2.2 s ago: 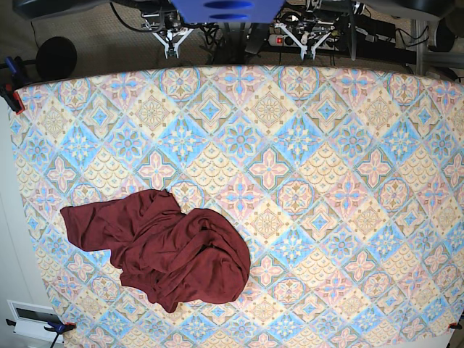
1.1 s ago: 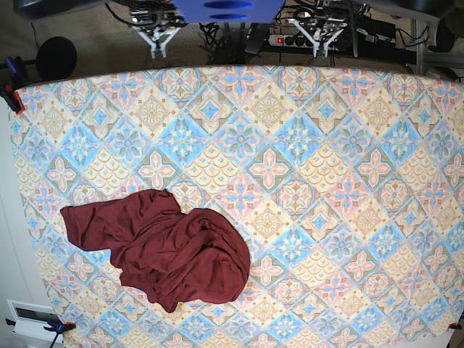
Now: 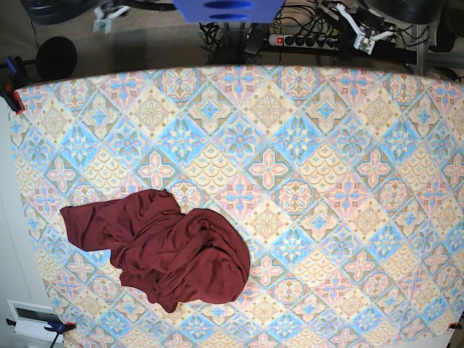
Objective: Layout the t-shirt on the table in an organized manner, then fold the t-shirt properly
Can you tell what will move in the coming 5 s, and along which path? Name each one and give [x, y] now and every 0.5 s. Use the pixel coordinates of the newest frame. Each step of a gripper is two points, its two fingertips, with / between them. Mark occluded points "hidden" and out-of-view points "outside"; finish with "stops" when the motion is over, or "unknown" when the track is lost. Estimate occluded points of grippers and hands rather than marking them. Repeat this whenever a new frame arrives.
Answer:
dark red t-shirt: [167, 248] [167, 248] [167, 248] [167, 248] [167, 248] [170, 247] [173, 245] [253, 223] [290, 210] [302, 204] [302, 204]
robot's left gripper: [347, 41]/[347, 41] [344, 92]/[343, 92] [306, 187]/[305, 187] [240, 230]/[228, 228] [216, 226]/[200, 223] [201, 223]/[201, 223] [272, 224]/[271, 224] [419, 229]/[418, 229] [430, 203]/[427, 204] [390, 206]/[376, 207] [310, 212]/[296, 207]
robot's right gripper: [121, 15]/[121, 15] [118, 54]/[118, 54] [126, 109]/[126, 109] [132, 110]/[131, 110] [137, 110]/[137, 110] [137, 111]/[136, 111] [136, 112]/[136, 112] [135, 114]/[135, 114] [167, 116]/[163, 117] [174, 133]/[169, 133] [175, 134]/[169, 135]

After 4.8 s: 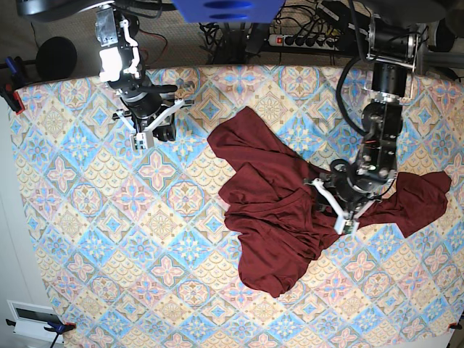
dark red t-shirt: [302, 204] [302, 204] [316, 204] [325, 196] [334, 188] [341, 187] [346, 185] [346, 183] [347, 182] [338, 186] [317, 190]
robot's left gripper: [329, 212]/[314, 208] [293, 205]/[290, 204] [334, 215]/[332, 214] [349, 123]/[348, 122] [374, 119]/[373, 119] [424, 135]/[423, 136] [449, 134]/[447, 134] [432, 117]/[430, 117] [423, 109]/[421, 109] [415, 111]/[413, 111] [335, 84]/[333, 84]
robot's right gripper: [174, 134]/[169, 134] [175, 135]/[170, 135] [174, 135]/[169, 136] [208, 139]/[203, 141] [225, 139]/[220, 141] [259, 140]/[250, 147] [284, 146]/[276, 154] [269, 167]/[256, 175] [268, 168]/[264, 172] [218, 223]/[218, 223] [143, 294]/[142, 294]

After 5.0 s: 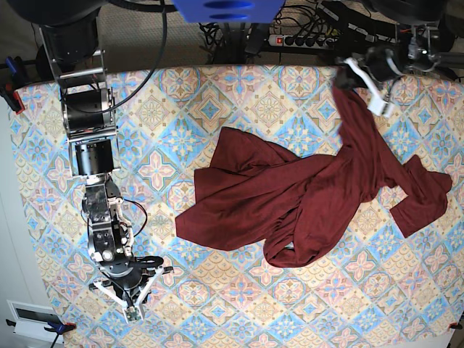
dark red t-shirt: [317, 190] [313, 184] [313, 181] [313, 181] [312, 181] [312, 181] [312, 181] [311, 180] [307, 180] [290, 201] [273, 221]
robot's left gripper: [335, 84]/[333, 84] [304, 78]/[302, 77] [333, 138]/[319, 130] [332, 204]/[317, 199] [295, 193]/[293, 192] [248, 260]/[247, 260] [310, 222]/[296, 217] [300, 201]/[283, 195] [275, 237]/[275, 237] [214, 298]/[213, 298] outside
robot's right gripper: [143, 294]/[142, 294] [169, 246]/[163, 248] [219, 183]/[212, 186] [230, 159]/[223, 162] [221, 149]/[214, 151] [261, 98]/[255, 103] [263, 98]/[258, 103] [263, 98]/[257, 103] [263, 98]/[258, 103] [262, 125]/[256, 131] [230, 159]/[223, 163]

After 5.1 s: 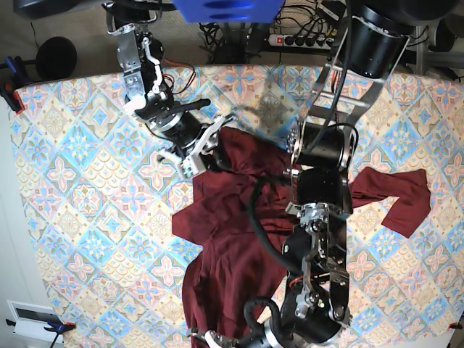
dark red t-shirt: [270, 225] [272, 235] [323, 250] [340, 213] [347, 199] stops
robot's left gripper: outside outside outside outside outside [400, 291]/[386, 288] [406, 245]/[393, 241] [393, 227]/[381, 221] [387, 230]/[375, 225] [386, 241]/[373, 237] [369, 241]/[366, 240]
robot's right gripper: [230, 158]/[223, 162] [224, 170]/[217, 173] [294, 134]/[289, 139] [328, 151]/[324, 159] [265, 137]/[259, 144] stops

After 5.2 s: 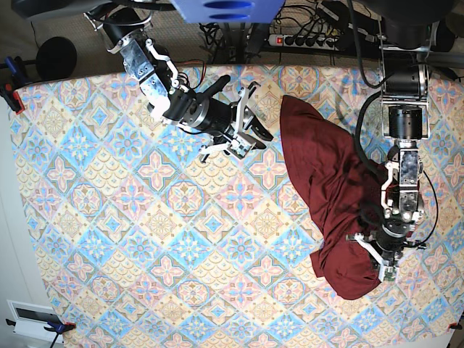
dark red t-shirt: [347, 199] [347, 199] [347, 199] [347, 199] [345, 201] [338, 205] [334, 208] [334, 208] [334, 208] [331, 211] [324, 216]
robot's left gripper: [374, 268]/[373, 268] [373, 242]/[367, 241] [376, 232]/[361, 228] [364, 237]/[363, 237] [320, 285]/[319, 284] [190, 318]/[189, 317] [248, 299]/[239, 297] [285, 249]/[271, 247] [265, 236]/[252, 232] [249, 237]/[248, 237] [210, 278]/[210, 278]
robot's right gripper: [265, 135]/[260, 141] [266, 135]/[261, 142] [265, 134]/[260, 141] [265, 134]/[260, 141] [265, 135]/[260, 141] [234, 138]/[228, 143] [230, 133]/[224, 138] [240, 140]/[235, 146] [243, 129]/[237, 135] stops

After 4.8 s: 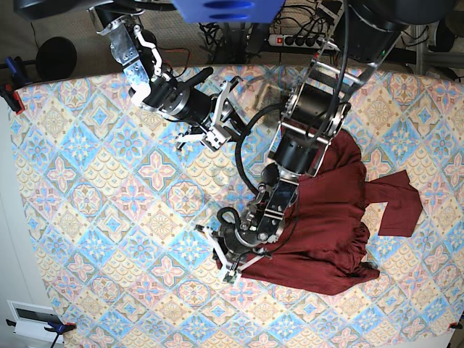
dark red t-shirt: [325, 217] [322, 216] [320, 215] [318, 215] [318, 215] [318, 215] [310, 215] [299, 215] [279, 214] [231, 211] [220, 211]
robot's left gripper: [207, 257]/[206, 257] [182, 326]/[181, 326] [254, 288]/[241, 286] [365, 251]/[352, 253] [396, 219]/[385, 223] [398, 221]/[386, 225] [397, 220]/[385, 224] [397, 221]/[386, 224] [395, 220]/[383, 223] [343, 206]/[331, 205] [338, 194]/[326, 191]
robot's right gripper: [244, 129]/[238, 135] [242, 131]/[236, 137] [233, 157]/[228, 162] [245, 197]/[230, 204] [243, 210]/[225, 212] [263, 210]/[246, 211] [256, 207]/[248, 209] [236, 208]/[234, 209] [137, 205]/[136, 205] [60, 215]/[59, 215] [60, 205]/[59, 204]

